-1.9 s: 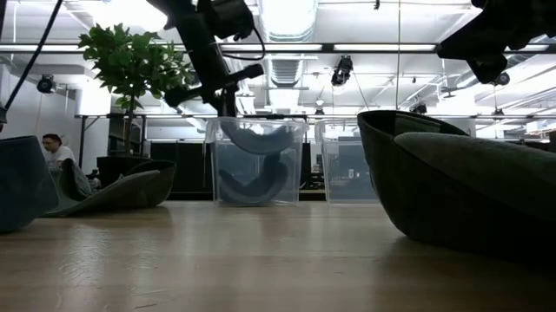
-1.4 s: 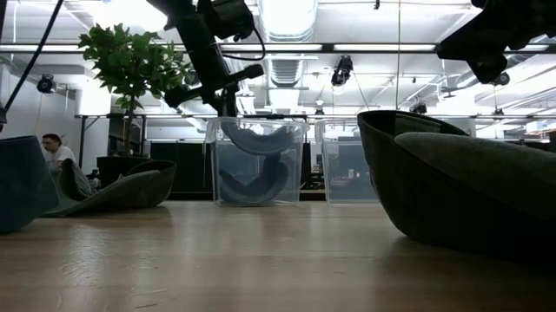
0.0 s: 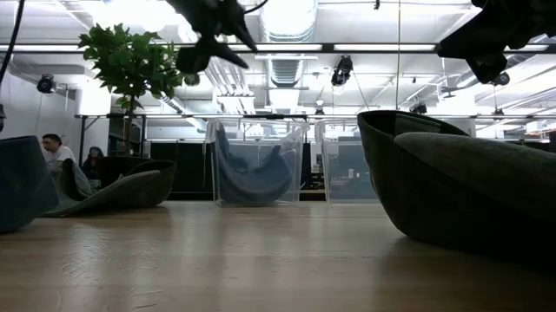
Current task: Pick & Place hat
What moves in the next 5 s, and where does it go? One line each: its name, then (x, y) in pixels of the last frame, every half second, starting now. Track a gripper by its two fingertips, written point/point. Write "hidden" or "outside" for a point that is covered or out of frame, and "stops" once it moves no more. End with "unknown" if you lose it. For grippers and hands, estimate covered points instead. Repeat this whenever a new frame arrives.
blue cap: (9, 185) (9, 185) (9, 185) (9, 185) (9, 185) (9, 185) (9, 185) (26, 189) (62, 190) hidden hidden
robot's left gripper: (245, 67)/(254, 55) (104, 73)/(122, 67) outside outside outside outside outside outside outside (31, 3)/(31, 3) outside

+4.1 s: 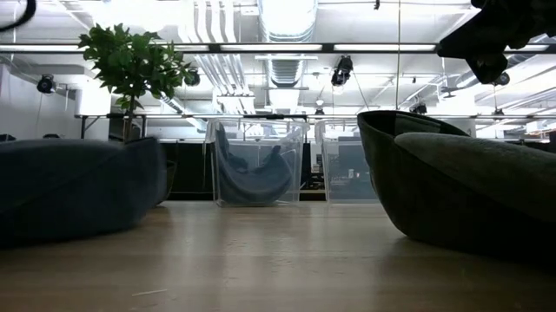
blue cap: (69, 191) hidden hidden hidden hidden hidden (288, 4) (274, 51) (263, 104) (256, 135) (250, 147)
robot's left gripper: outside outside outside outside outside outside outside (241, 41)/(241, 41) (219, 80)/(219, 80) (214, 122)/(214, 122) (217, 125)/(221, 124)

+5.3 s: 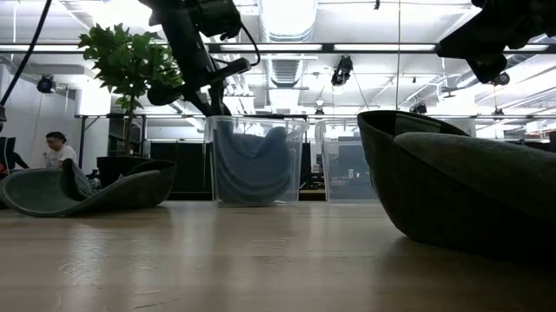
robot's left gripper: (217, 125)/(221, 124) (211, 106)/(215, 104) (208, 19)/(210, 14) (163, 6)/outside (49, 98)/(55, 97) (22, 102)/(28, 102) (15, 116)/(22, 117) (21, 117)/(27, 118) (24, 117)/(30, 118) (43, 118)/(49, 118) (42, 118)/(63, 118)

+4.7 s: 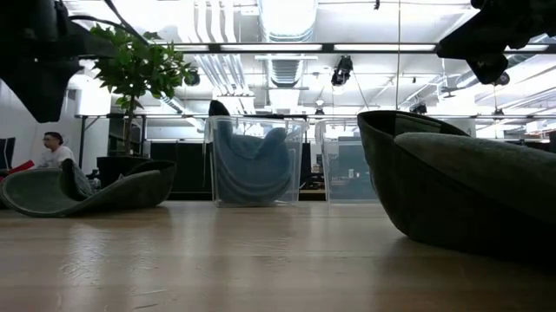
grey-green cap: (89, 187) (89, 187) (89, 187) (89, 187) (89, 187) (95, 188) (114, 189) (115, 188) (107, 182) (99, 176) (106, 153)
robot's left gripper: (45, 118)/(53, 118) (33, 124)/(62, 125) (20, 152)/(55, 155) (45, 155)/(79, 157) (34, 165)/(68, 172) (34, 186)/(68, 194) (55, 193)/(89, 199) (57, 194)/(90, 200) (64, 196)/(80, 198) (75, 191)/(76, 191) (69, 123)/(70, 123)

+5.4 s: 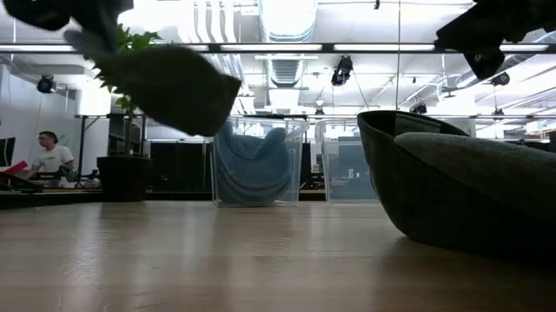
blue cap: (252, 169) (265, 170) stops
blue cap: (254, 185) (268, 185) stops
blue cap: (249, 146) (261, 147) stops
grey-green cap: (160, 83) (233, 50) (264, 13) (281, 0) (307, 2) (300, 0) (300, 0) (308, 0) hidden hidden hidden
clear plastic bin: (256, 161) (270, 161) stops
clear plastic bin: (366, 161) (374, 161) stops
robot's left gripper: (112, 59)/(112, 58) (174, 20)/(175, 19) (180, 2)/(180, 2) outside outside outside outside outside outside outside (227, 8)/(231, 8)
robot's right gripper: (437, 38)/(435, 45) (432, 17)/(430, 24) (431, 12)/(428, 20) outside outside outside outside outside outside outside outside

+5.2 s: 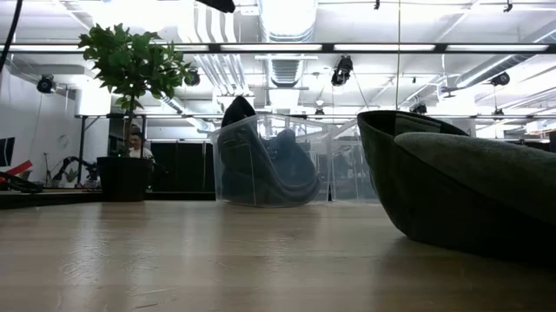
grey-green cap: hidden (391, 4) (382, 66) (374, 104) (373, 135) (379, 167) (382, 180) stops
robot's left gripper: (226, 11)/(230, 11) (199, 40)/(204, 39) (196, 22)/(198, 18) (183, 25)/(184, 21) (183, 25)/(185, 21) (183, 25)/(184, 21) (183, 24)/(185, 20) (182, 31)/(184, 26) (181, 40)/(182, 35) stops
robot's right gripper: outside outside (407, 62)/(407, 62) (397, 101)/(397, 101) (395, 107)/(399, 109) (408, 104)/(414, 108) (397, 47)/(398, 51) outside outside outside outside

